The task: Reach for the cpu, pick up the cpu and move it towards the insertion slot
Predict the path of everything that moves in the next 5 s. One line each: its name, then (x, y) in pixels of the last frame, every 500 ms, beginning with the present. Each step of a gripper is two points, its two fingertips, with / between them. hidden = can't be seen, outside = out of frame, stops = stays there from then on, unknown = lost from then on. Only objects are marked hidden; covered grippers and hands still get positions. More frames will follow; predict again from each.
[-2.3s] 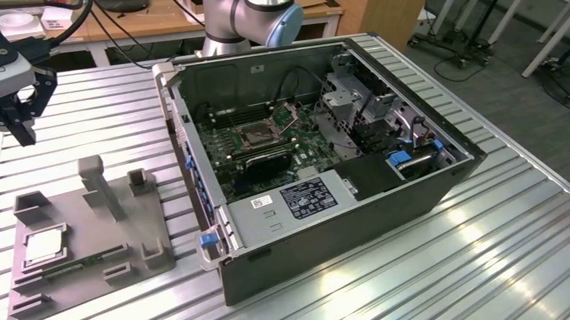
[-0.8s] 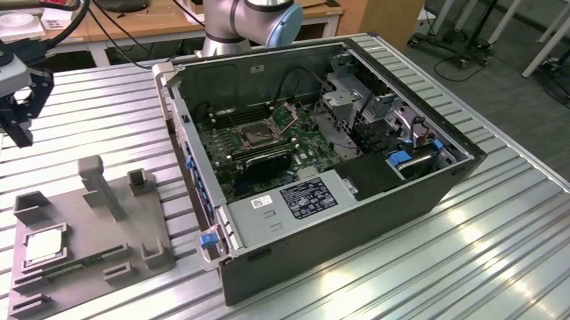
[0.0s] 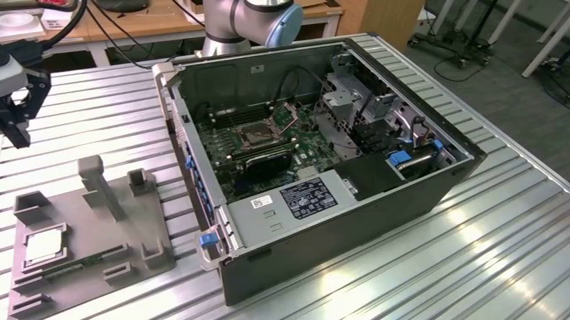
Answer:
gripper: (130, 161)/(130, 161) (127, 161)/(127, 161) (125, 162)/(125, 162) (123, 162)/(123, 162) (118, 164)/(118, 164) (113, 165)/(113, 165) (112, 166)/(112, 166) (112, 166)/(112, 166) (112, 166)/(111, 166) (110, 167)/(109, 167) (102, 169)/(102, 169)

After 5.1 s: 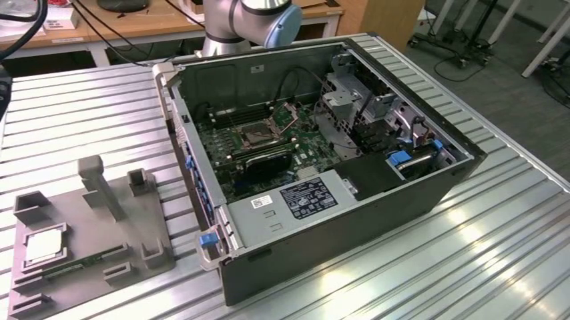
gripper: (102, 169)/(101, 170) (100, 173)/(99, 173) (98, 177)/(98, 177) (98, 180)/(98, 180) (98, 182)/(98, 182) (99, 187)/(99, 187) (102, 190)/(97, 190) (106, 192)/(95, 194) (109, 197)/(93, 200) (113, 200)/(91, 204) (113, 200)/(91, 204)

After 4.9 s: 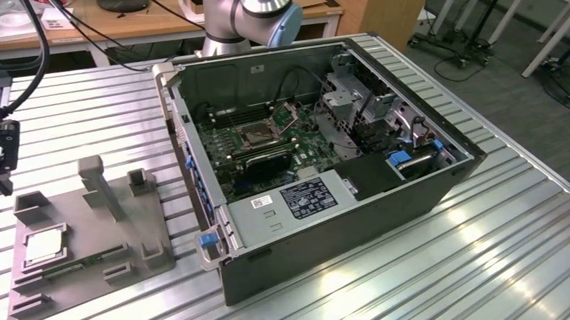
gripper: (113, 200)/(91, 204) (113, 200)/(91, 204) (113, 200)/(91, 204) (113, 200)/(91, 204) (115, 204)/(92, 208) (123, 205)/(84, 213) (130, 207)/(80, 217) (135, 208)/(77, 219) stops

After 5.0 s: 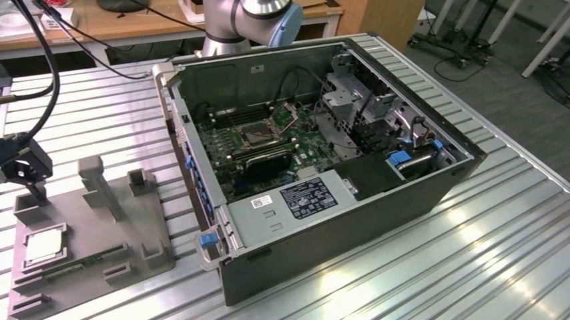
gripper: (135, 209)/(77, 219) (136, 211)/(79, 221) (137, 214)/(81, 224) (139, 217)/(83, 227) (139, 218)/(84, 228) (140, 219)/(84, 229) (140, 221)/(85, 230) (141, 224)/(87, 234) (145, 228)/(92, 238) stops

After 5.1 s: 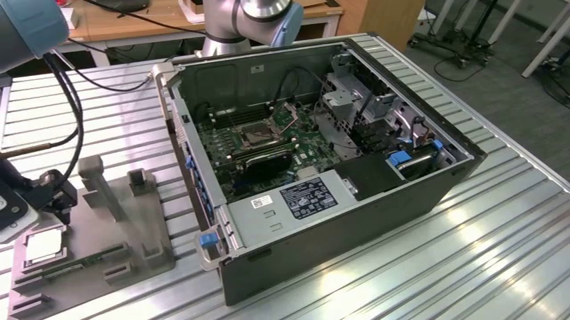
gripper: (148, 230)/(95, 240) (149, 237)/(96, 247) (149, 238)/(97, 248) (149, 238)/(97, 248) (149, 238)/(97, 248) (150, 239)/(98, 249) (151, 241)/(100, 250) (152, 242)/(102, 251) (152, 243)/(103, 252) (151, 244)/(106, 252) (148, 246)/(110, 252)

